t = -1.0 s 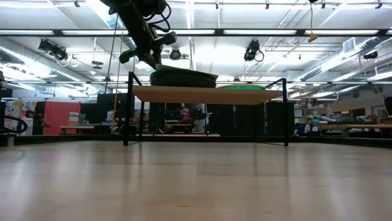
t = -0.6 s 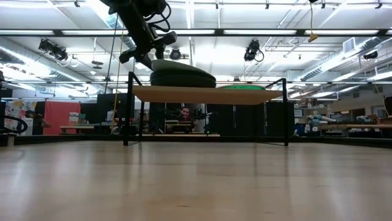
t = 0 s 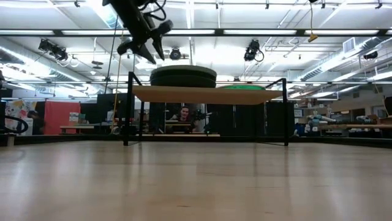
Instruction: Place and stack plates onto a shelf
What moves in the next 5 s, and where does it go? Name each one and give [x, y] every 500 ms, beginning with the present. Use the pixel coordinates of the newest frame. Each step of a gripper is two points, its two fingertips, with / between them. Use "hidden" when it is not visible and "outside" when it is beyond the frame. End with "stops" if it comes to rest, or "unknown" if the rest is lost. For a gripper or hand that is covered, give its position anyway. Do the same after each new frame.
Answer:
robot's left gripper: [155, 64]/[164, 61] [159, 25]/[164, 20] outside outside [113, 26]/[109, 18] [105, 28]/[100, 21] [102, 34]/[97, 28] [101, 46]/[97, 42] [102, 51]/[99, 47] stops
robot's right gripper: outside outside outside outside outside outside outside outside outside outside [324, 24]/[316, 33]

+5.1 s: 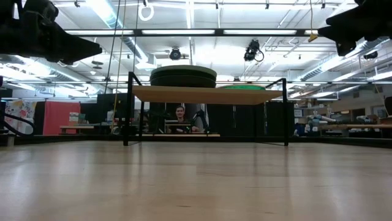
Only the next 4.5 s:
robot's right gripper: [325, 25]/[317, 34] [320, 15]/[313, 24] [308, 26]/[305, 32] [301, 54]/[300, 56] [297, 67]/[298, 68] stops

